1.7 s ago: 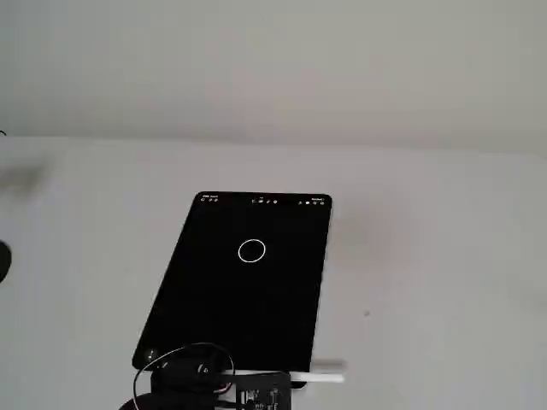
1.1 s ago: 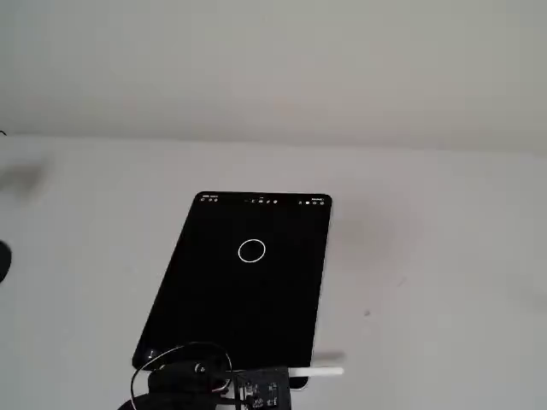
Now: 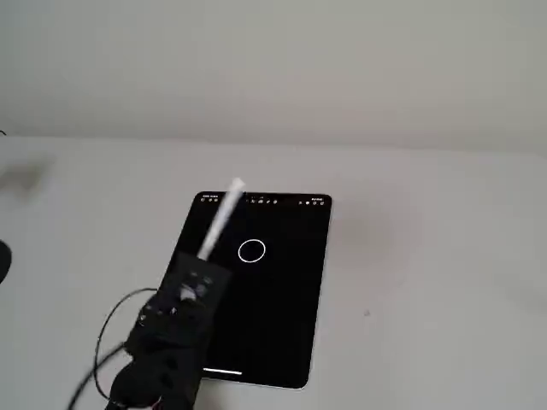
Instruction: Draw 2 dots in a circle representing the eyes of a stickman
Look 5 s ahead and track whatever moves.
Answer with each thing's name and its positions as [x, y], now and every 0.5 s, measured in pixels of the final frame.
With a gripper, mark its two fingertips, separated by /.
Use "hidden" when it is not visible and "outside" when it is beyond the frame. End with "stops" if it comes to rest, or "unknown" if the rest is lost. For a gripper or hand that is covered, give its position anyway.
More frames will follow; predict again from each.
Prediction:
white stylus pen: [211, 238] [222, 216] [234, 193] [243, 188] [247, 191] [246, 192] [246, 194] [247, 192] [251, 186] stops
black gripper: [197, 279]/[187, 275] [216, 256]/[206, 253] [236, 232]/[226, 232] [248, 226]/[238, 226] [252, 227]/[242, 227] [252, 227]/[242, 228] [253, 229]/[243, 230] [252, 228]/[242, 228] [254, 224]/[244, 223] [258, 221]/[248, 220] [258, 221]/[248, 222]

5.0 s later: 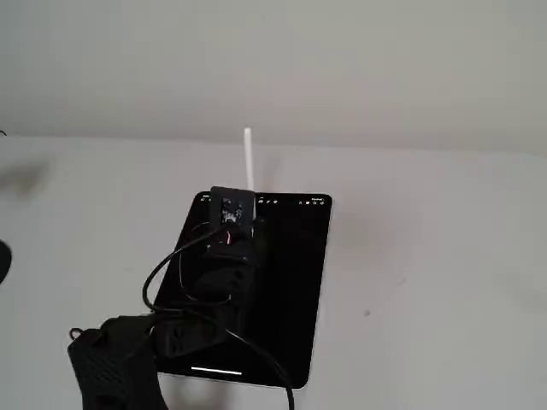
white stylus pen: [250, 185] [251, 188] [251, 191] [251, 192] [262, 185] [267, 186] [268, 190] [269, 192] [288, 184] [278, 211] [274, 268]
black gripper: [258, 221]/[248, 222] [258, 224]/[248, 225] [259, 228]/[249, 228] [259, 229]/[249, 230] [264, 223]/[253, 222] [267, 224]/[257, 223] [269, 227]/[259, 226] [269, 228]/[259, 227] [261, 217]/[254, 210] [232, 229]/[229, 219] [225, 280]/[224, 270]

